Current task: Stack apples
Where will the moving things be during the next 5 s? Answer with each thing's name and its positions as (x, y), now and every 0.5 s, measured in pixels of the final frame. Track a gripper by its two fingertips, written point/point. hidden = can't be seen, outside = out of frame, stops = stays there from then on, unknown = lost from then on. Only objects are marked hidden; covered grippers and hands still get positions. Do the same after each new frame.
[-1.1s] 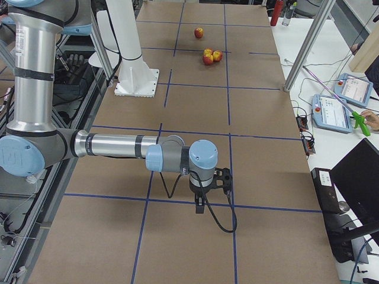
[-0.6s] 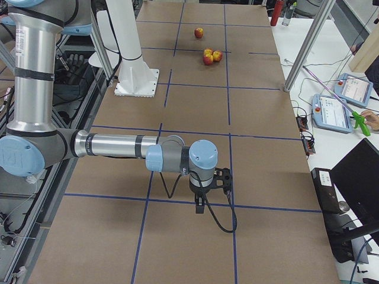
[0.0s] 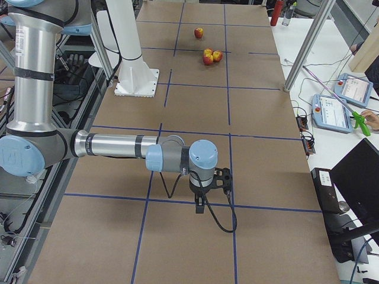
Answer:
red-yellow apple: (199, 33) (199, 33) (199, 33) (199, 33) (199, 33) (201, 34) (205, 35) (207, 40) (208, 46) (209, 49) (210, 49)
right gripper: outside outside (200, 30)/(201, 25) (199, 32)/(200, 27) (198, 34)/(199, 29) (201, 36)/(202, 31) (206, 37)/(206, 32) (207, 42)/(208, 37) (209, 48)/(209, 43) (210, 52)/(210, 46) (211, 52)/(211, 46)

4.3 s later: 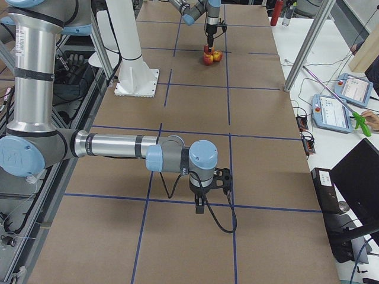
right gripper: (210, 51)/(210, 46) (211, 52)/(211, 46) (212, 52)/(212, 47) (213, 52)/(213, 46) (214, 48)/(213, 42) (215, 35)/(215, 29) (216, 18)/(216, 13) outside outside outside outside

